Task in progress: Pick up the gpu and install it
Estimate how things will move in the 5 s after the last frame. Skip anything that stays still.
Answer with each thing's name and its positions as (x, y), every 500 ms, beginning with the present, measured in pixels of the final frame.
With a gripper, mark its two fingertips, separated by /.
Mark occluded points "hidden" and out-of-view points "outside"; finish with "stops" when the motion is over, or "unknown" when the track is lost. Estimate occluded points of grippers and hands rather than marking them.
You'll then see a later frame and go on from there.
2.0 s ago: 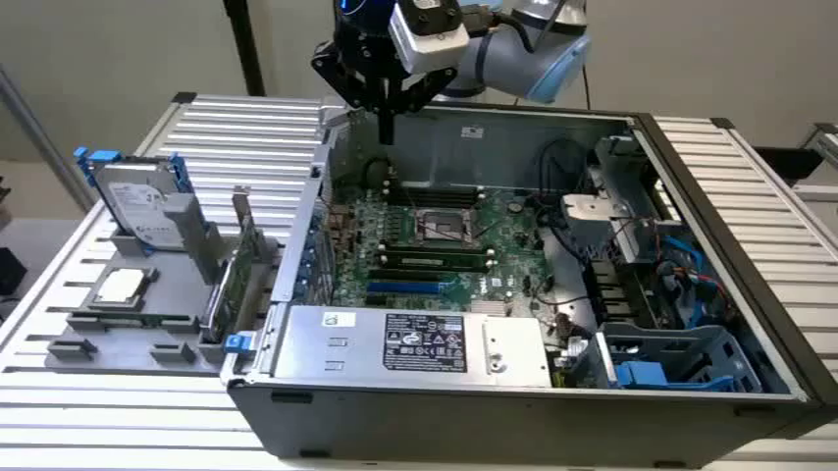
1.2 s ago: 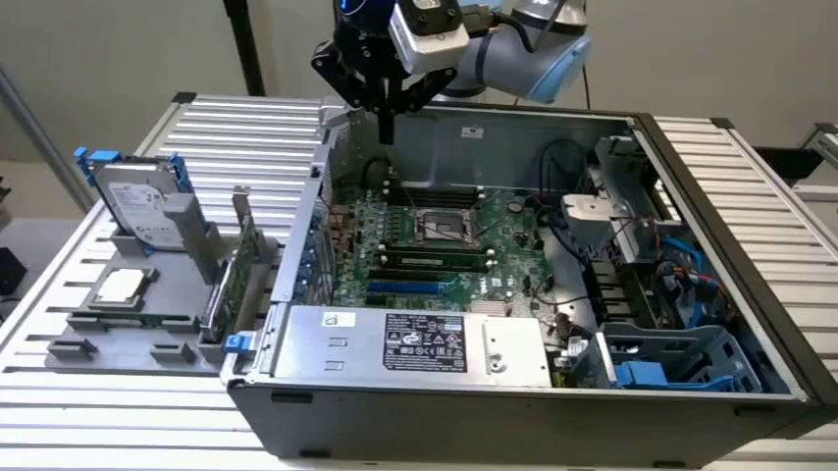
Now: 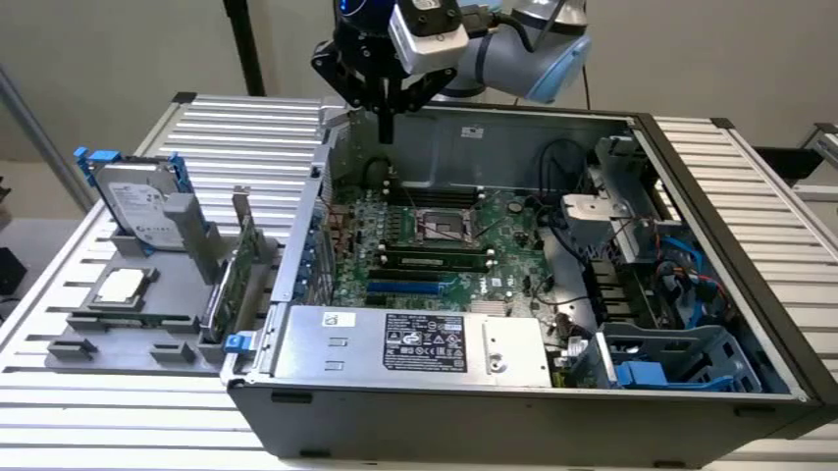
gripper: (387, 138)/(387, 138) (377, 141)/(377, 141) (356, 145)/(356, 145) (333, 148)/(333, 148) (309, 150)/(309, 150) (286, 154)/(286, 154) (266, 159)/(266, 159) (247, 165)/(247, 165) (229, 171)/(229, 171) (214, 178)/(214, 178) (203, 185)/(203, 185)

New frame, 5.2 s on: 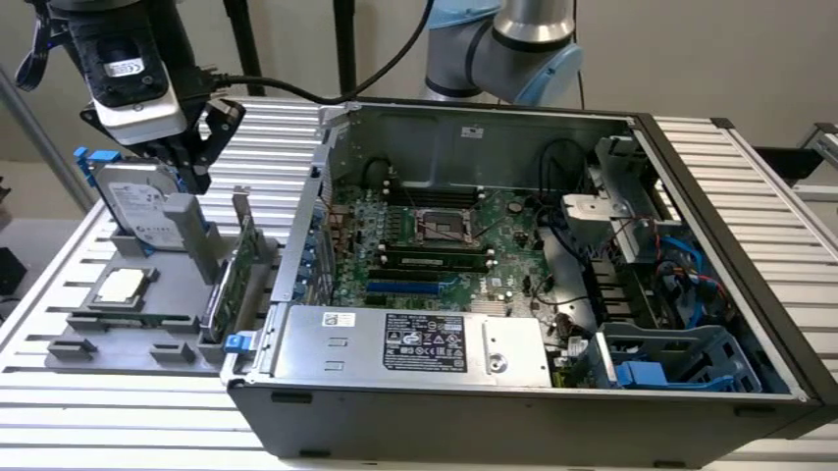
gripper: (200, 188)/(200, 188) (200, 189)/(200, 189) (200, 189)/(200, 189) (200, 189)/(200, 189) (240, 182)/(150, 176) (240, 182)/(150, 176) (241, 189)/(152, 183) (241, 198)/(153, 192) (242, 206)/(155, 200) (242, 215)/(156, 209) (243, 224)/(158, 218)

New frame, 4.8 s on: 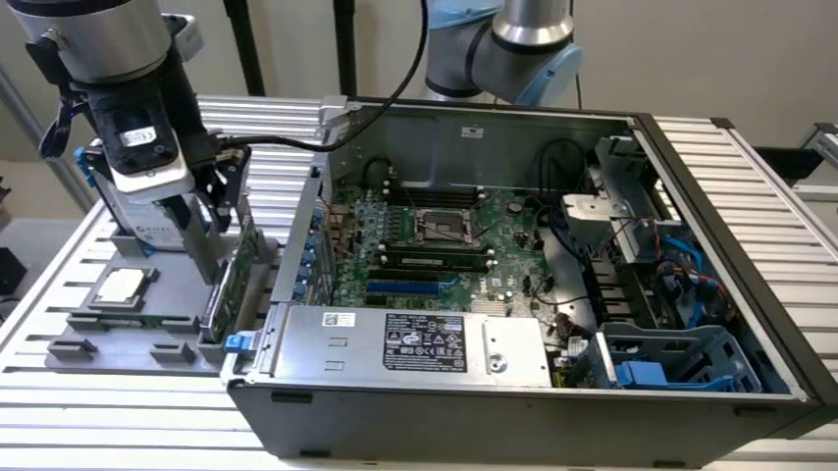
gripper: (243, 221)/(157, 215) (244, 228)/(160, 222) (246, 235)/(163, 229) (248, 241)/(166, 235) (250, 247)/(169, 241) (252, 253)/(172, 247) (254, 259)/(175, 253) (255, 264)/(178, 259) (257, 269)/(180, 264) (259, 275)/(183, 269) (260, 277)/(186, 270)

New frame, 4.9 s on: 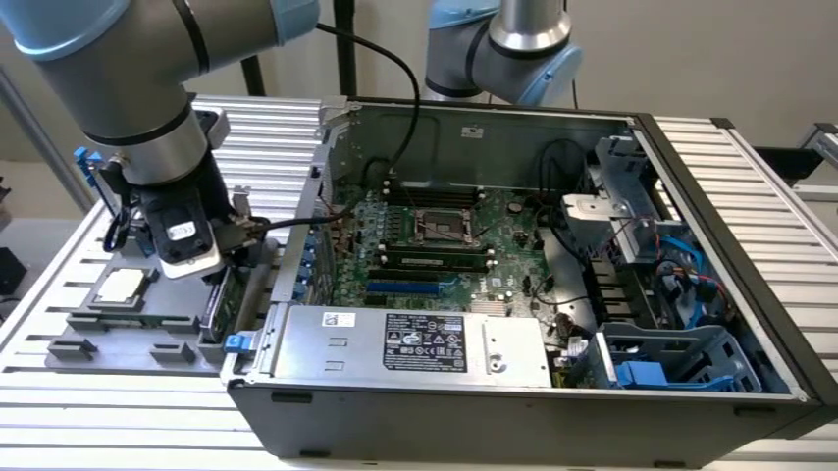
gripper: (260, 277)/(185, 270) (260, 277)/(186, 270) (261, 276)/(187, 269) (261, 275)/(188, 268) (261, 275)/(188, 268) (261, 276)/(188, 269) (261, 277)/(188, 269) (242, 278)/(211, 275) (228, 280)/(228, 280) stops

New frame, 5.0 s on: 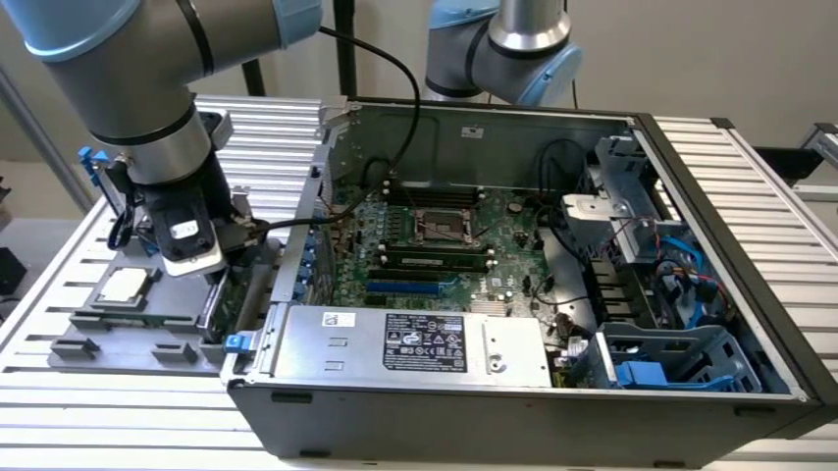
green graphics card: (229, 276) (229, 277) (228, 277) (228, 277) (228, 277) (227, 274) (222, 265) (216, 253) (210, 241) (204, 229) (199, 219)
gripper: (228, 280)/(228, 280) (226, 280)/(226, 280) (225, 279)/(225, 279) (224, 279)/(224, 279) (224, 279)/(224, 279) (223, 277)/(223, 277) (219, 267)/(219, 267) (213, 254)/(213, 254) (208, 240)/(208, 240) (201, 225)/(201, 225) (194, 210)/(194, 210)

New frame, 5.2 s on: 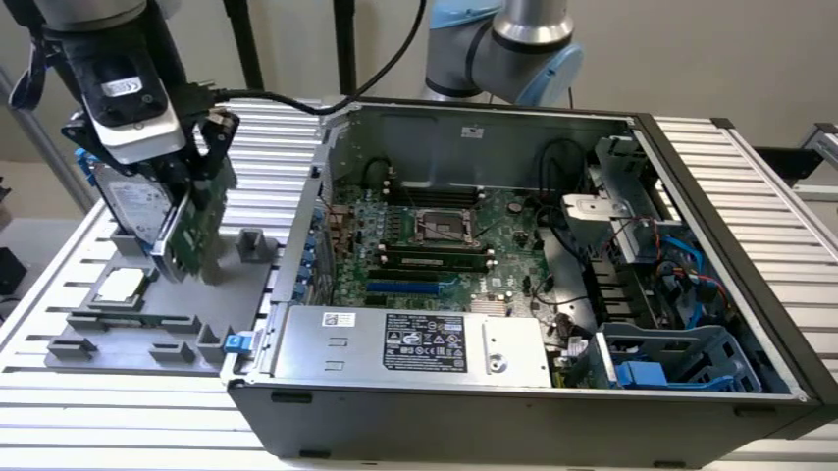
green graphics card: (196, 215) (192, 203) (197, 190) (208, 174) (224, 157) (247, 148) (275, 147) (303, 150) (331, 156) (368, 165) (390, 170)
gripper: (192, 204)/(192, 204) (190, 188)/(190, 188) (193, 170)/(193, 170) (208, 151)/(208, 151) (226, 131)/(226, 131) (249, 119)/(249, 119) (279, 120)/(279, 120) (310, 126)/(310, 126) (341, 136)/(341, 136) (375, 145)/(375, 145) (403, 150)/(403, 150)

